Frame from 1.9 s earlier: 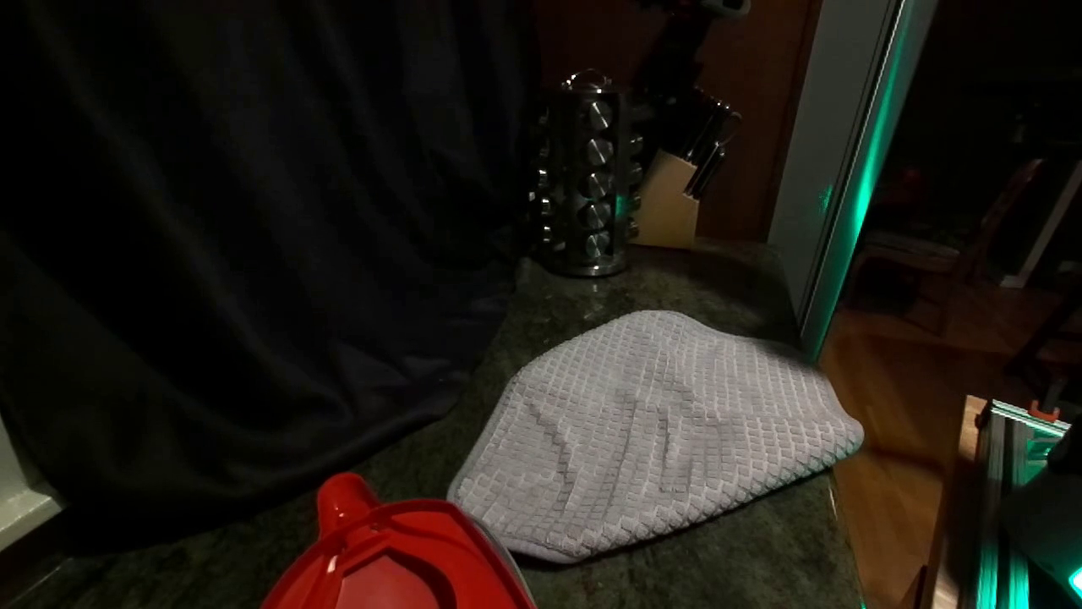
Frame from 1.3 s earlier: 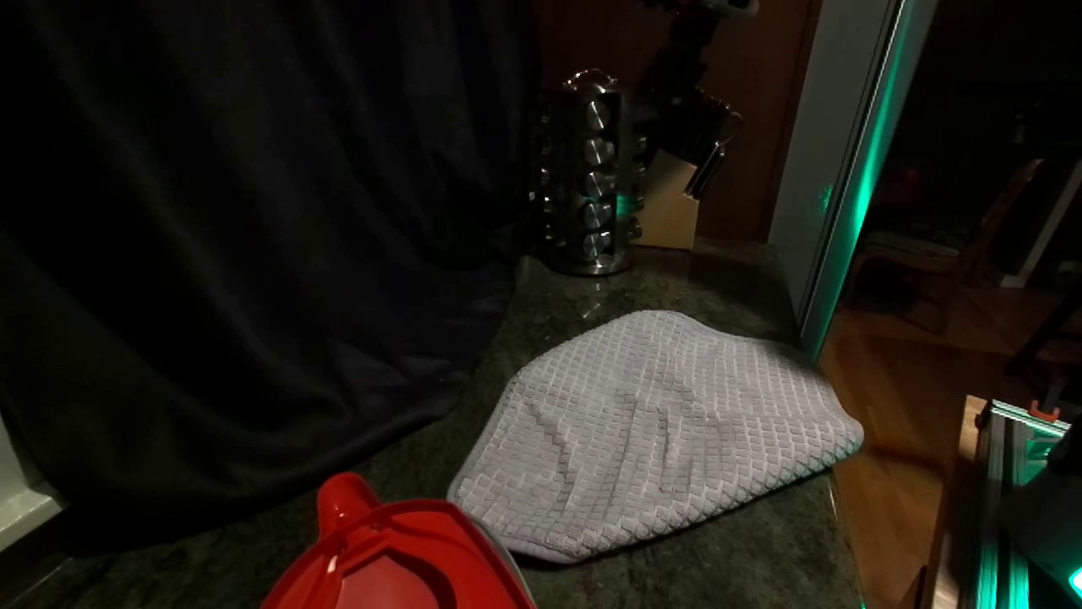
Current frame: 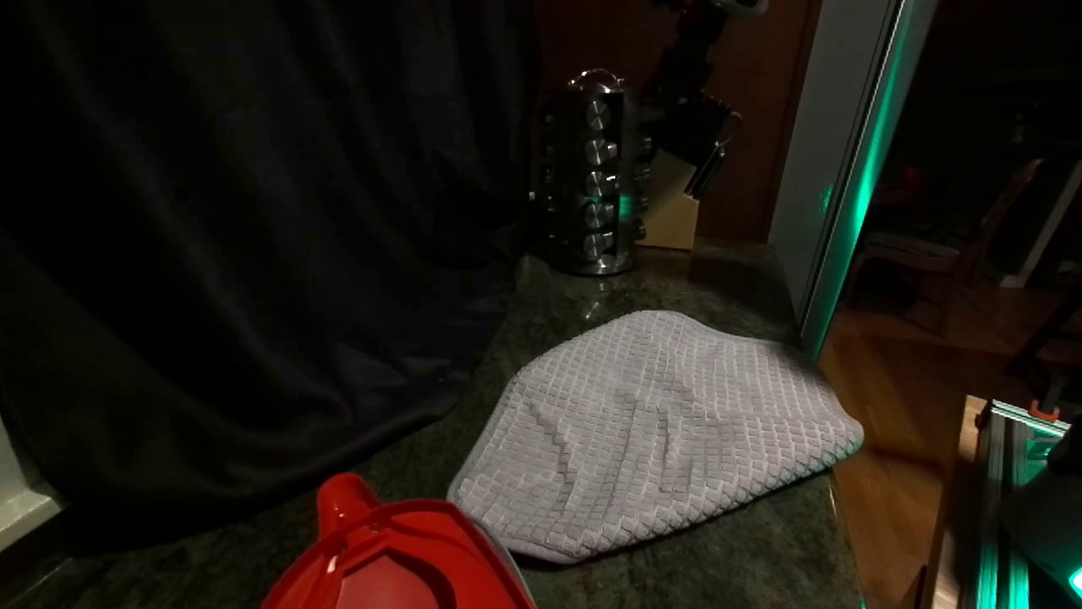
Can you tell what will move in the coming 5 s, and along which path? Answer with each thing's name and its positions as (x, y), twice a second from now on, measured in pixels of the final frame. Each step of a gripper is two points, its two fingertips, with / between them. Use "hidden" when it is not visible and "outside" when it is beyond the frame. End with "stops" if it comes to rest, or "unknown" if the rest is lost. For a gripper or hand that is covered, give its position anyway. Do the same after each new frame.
steel revolving spice rack: (593, 178) (595, 176) (598, 176) (603, 178) (609, 178) stops
glass spice jar with metal lid: (637, 117) (641, 117) (644, 117) (650, 118) (656, 118) (661, 118) stops
black robot gripper: (654, 108)/(658, 120) (658, 108)/(661, 120) (661, 108)/(664, 120) (667, 110)/(671, 122) (673, 110)/(676, 122) (678, 110)/(681, 122) stops

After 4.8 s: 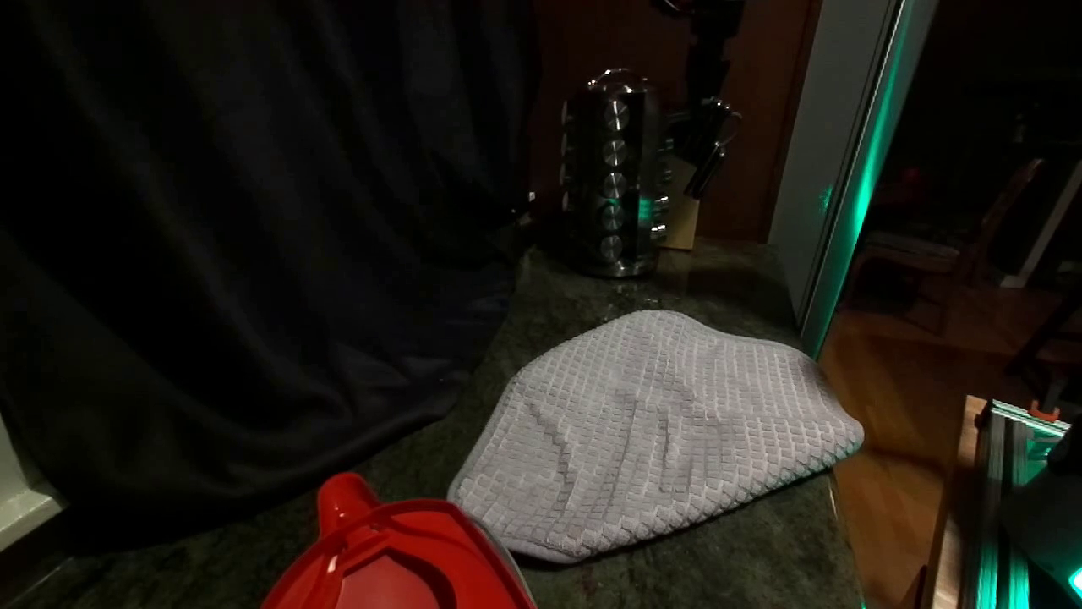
steel revolving spice rack: (615, 179) (617, 179) (624, 180) (632, 181) stops
glass spice jar with metal lid: (666, 120) (669, 120) (675, 118) (680, 117) (678, 115) (681, 116) (685, 118) (693, 119) (694, 117) (695, 109) (702, 109)
black robot gripper: (683, 112)/(686, 124) (686, 112)/(690, 124) (691, 109)/(696, 121) (695, 105)/(700, 117) (692, 104)/(699, 115) (694, 106)/(701, 118) (697, 107)/(705, 118) (704, 108)/(714, 119) (704, 105)/(717, 117) (701, 95)/(718, 107) (704, 92)/(724, 104)

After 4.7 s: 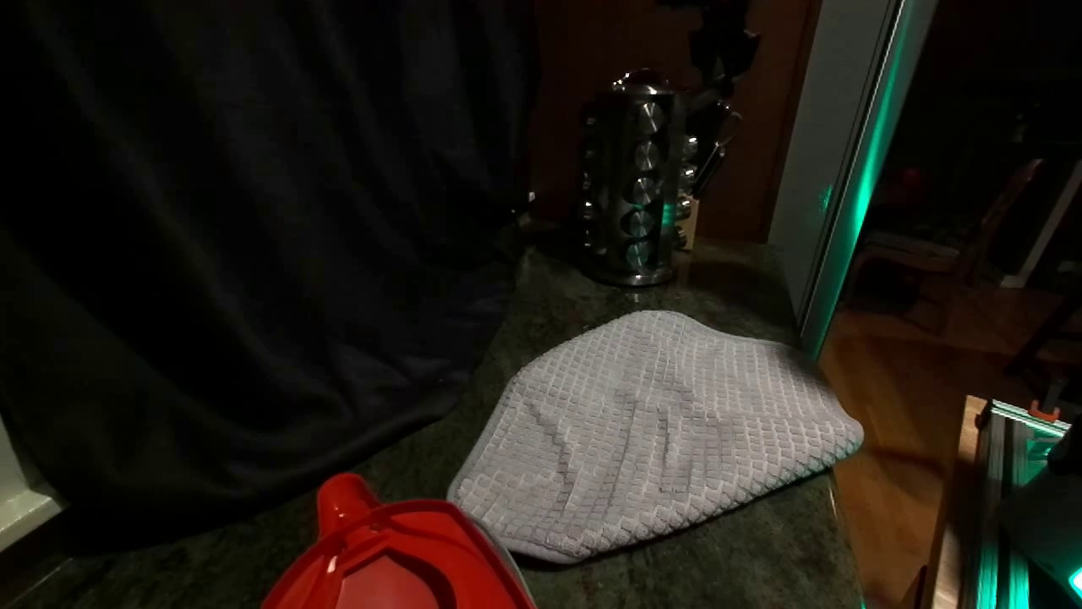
glass spice jar with metal lid: (698, 107) (705, 110) (716, 107) (726, 105) (713, 112) (697, 113) (683, 137) (668, 162) (657, 193) (653, 247) hidden
black robot gripper: (702, 91)/(720, 103) (705, 93)/(727, 105) (715, 90)/(737, 101) (724, 87)/(746, 97) (707, 95)/(733, 101) (689, 96)/(716, 101) (673, 120)/(701, 124) (657, 143)/(686, 147) (644, 175)/(673, 179) (639, 230)/(668, 233) (645, 239)/(674, 243)

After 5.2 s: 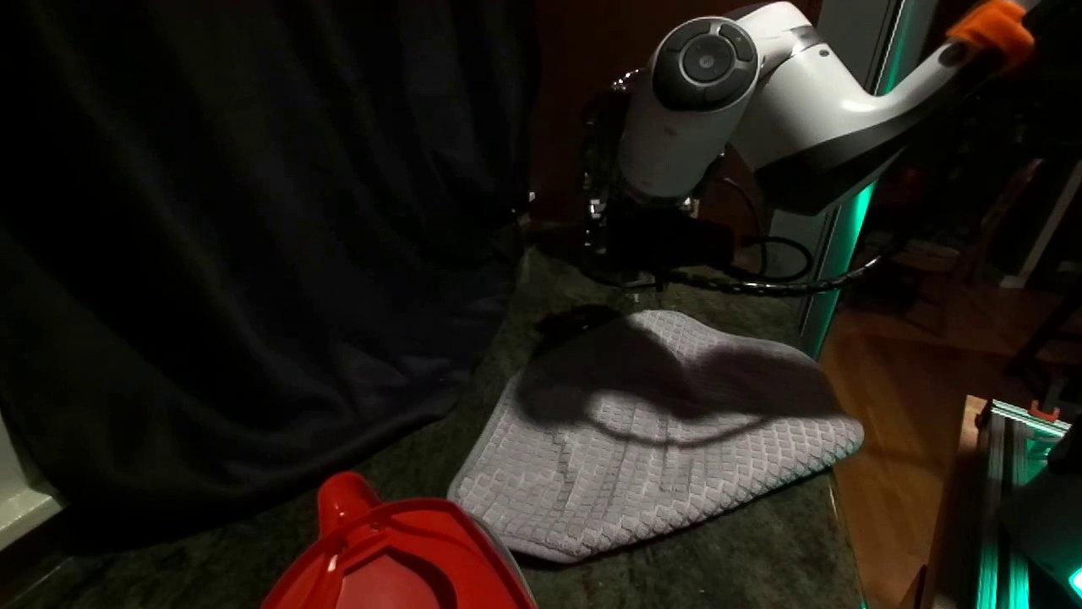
black robot gripper: (647, 242)/(676, 245) (655, 253)/(684, 256) (669, 255)/(697, 259) (684, 257)/(711, 261) (693, 259)/(720, 263) (700, 262)/(727, 266) (704, 264)/(731, 268) (705, 266)/(732, 269) (698, 264)/(739, 269) (687, 252)/(750, 260) (683, 226)/(758, 234)

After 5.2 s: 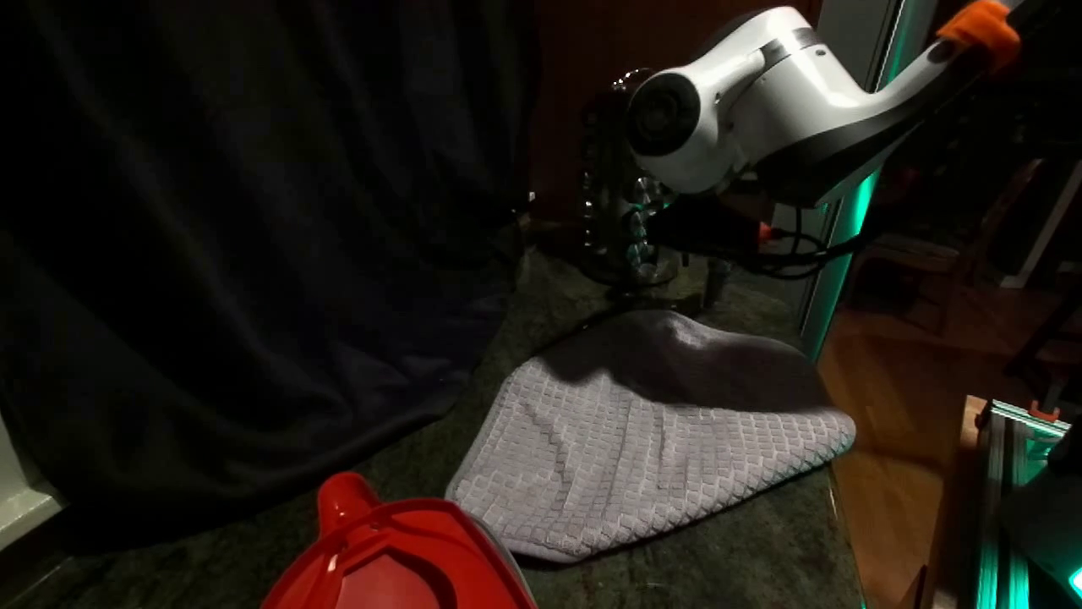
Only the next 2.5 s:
black robot gripper: (685, 210)/(759, 218) (688, 183)/(762, 188) (692, 183)/(764, 178) (698, 188)/(765, 177) (705, 193)/(766, 181) (708, 195)/(766, 183)

